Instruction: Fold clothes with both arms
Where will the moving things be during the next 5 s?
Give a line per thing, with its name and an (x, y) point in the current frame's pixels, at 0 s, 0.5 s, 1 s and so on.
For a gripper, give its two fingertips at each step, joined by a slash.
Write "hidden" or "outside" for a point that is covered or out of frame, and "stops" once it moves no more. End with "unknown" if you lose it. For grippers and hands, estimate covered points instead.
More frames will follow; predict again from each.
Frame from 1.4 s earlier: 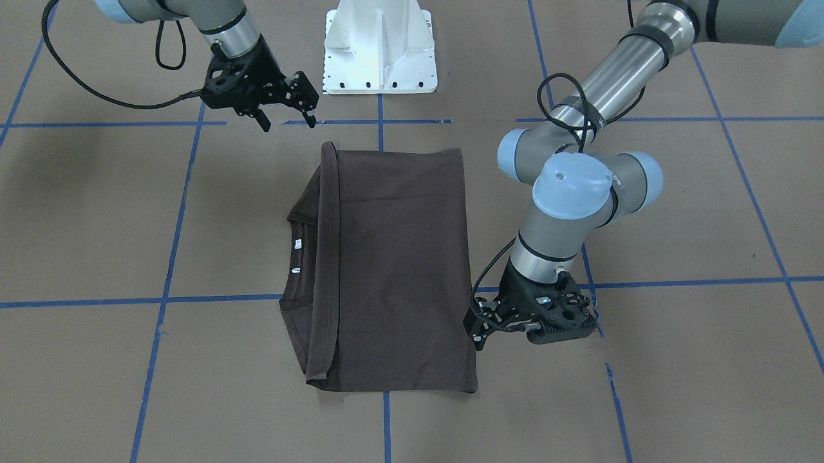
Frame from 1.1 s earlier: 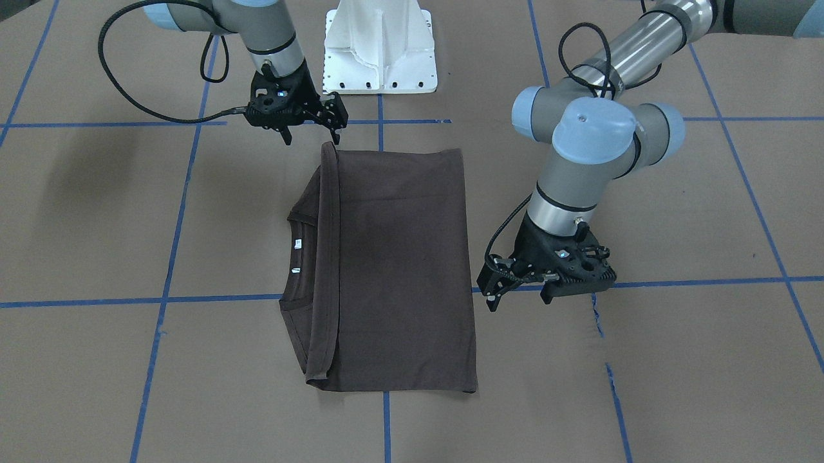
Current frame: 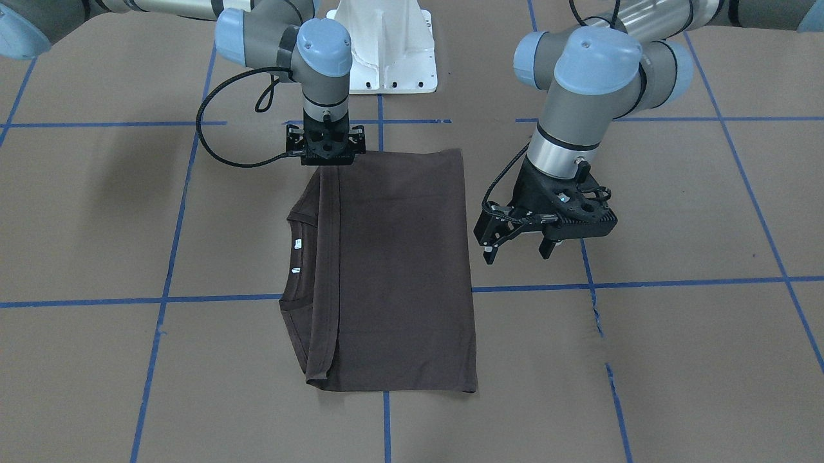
robot's left gripper: (541, 256)/(490, 260) (543, 257)/(493, 261) (545, 257)/(495, 261) (542, 256)/(492, 260) (535, 253)/(485, 257) (533, 252)/(483, 256) (534, 238)/(487, 242) (493, 171)/(455, 178) (468, 153)/(434, 164) (468, 154)/(437, 166) (462, 158)/(443, 166)
robot's right gripper: (347, 162)/(305, 163) (340, 163)/(298, 163) (333, 166)/(291, 166) (320, 168)/(278, 168) (295, 175)/(252, 175) (299, 182)/(252, 184) (326, 196)/(279, 201) (337, 173)/(290, 180) stops

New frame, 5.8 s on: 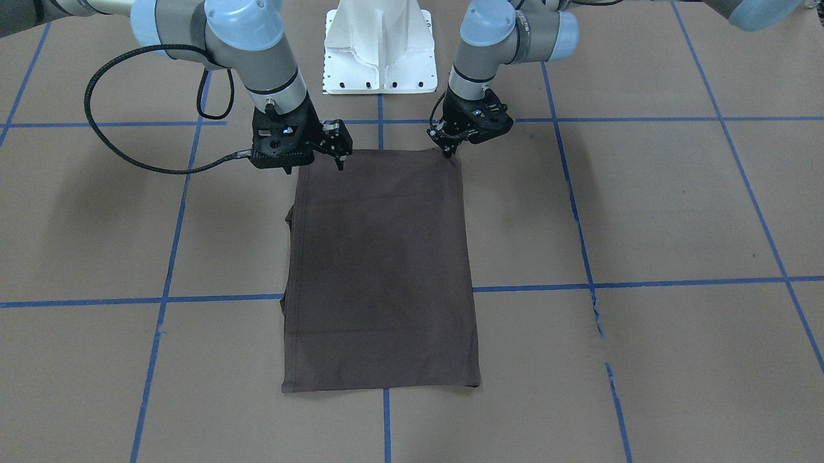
robot's right gripper: (339, 168)/(292, 172) (350, 158)/(310, 151) (342, 157)/(310, 141) (338, 156)/(307, 138) (334, 163)/(303, 145) (335, 165)/(304, 147) (340, 164)/(309, 146) (339, 163)/(310, 146) (337, 163)/(312, 148) (335, 165)/(314, 153) (333, 166)/(320, 159)

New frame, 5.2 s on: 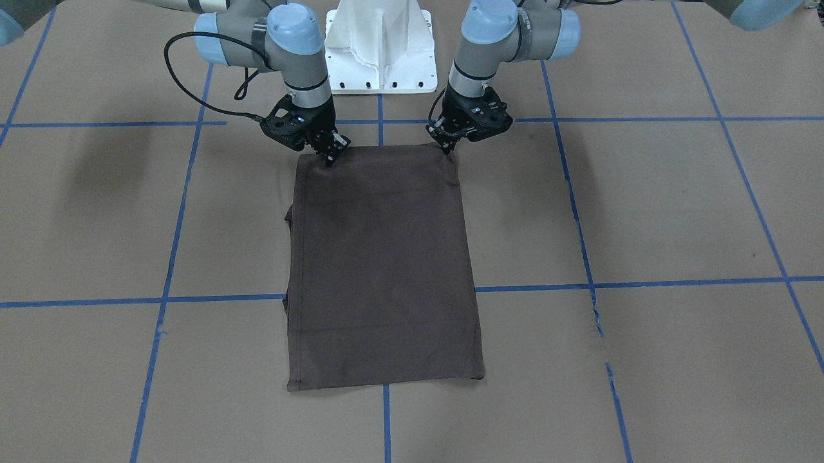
dark brown T-shirt: (382, 266) (382, 266) (389, 229) (395, 205) (398, 218) (401, 232) (404, 243) (406, 252) (400, 257) stops
robot's left gripper: (447, 151)/(446, 152) (447, 150)/(445, 151) (443, 115)/(441, 116) (436, 74)/(434, 74) (445, 92)/(443, 92) (466, 138)/(464, 138) (473, 182)/(471, 182) (483, 233)/(480, 234) (552, 282)/(519, 295) (587, 286)/(541, 297) (755, 281)/(695, 277)
robot's right gripper: (332, 165)/(321, 160) (330, 161)/(329, 161) (329, 137)/(327, 137) (329, 106)/(327, 106) (338, 137)/(336, 136) (348, 187)/(346, 187) (361, 224)/(359, 223) (355, 275)/(353, 274) (348, 339)/(320, 325) (282, 371)/(232, 355) (89, 346)/(21, 348)

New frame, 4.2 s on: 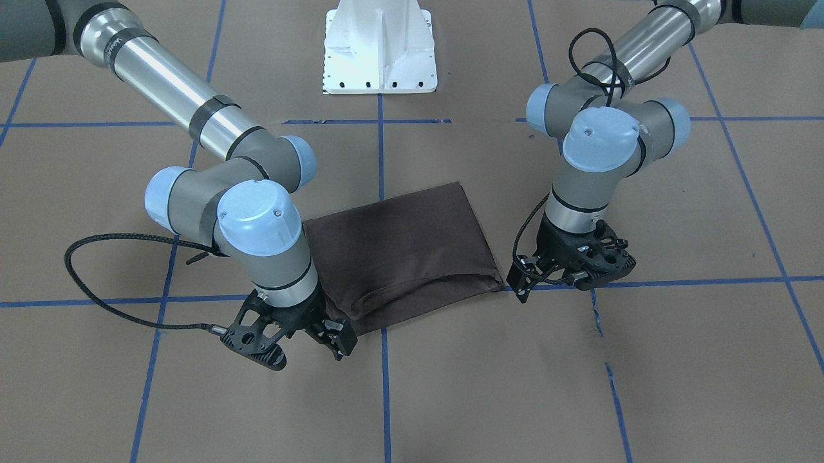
robot's left gripper: (564, 283)/(522, 298) (633, 285)/(583, 290) outside/(783, 261) outside outside outside outside stops
robot's right gripper: (339, 354)/(295, 335) (207, 369)/(151, 361) (8, 316)/outside outside outside outside outside outside outside stops

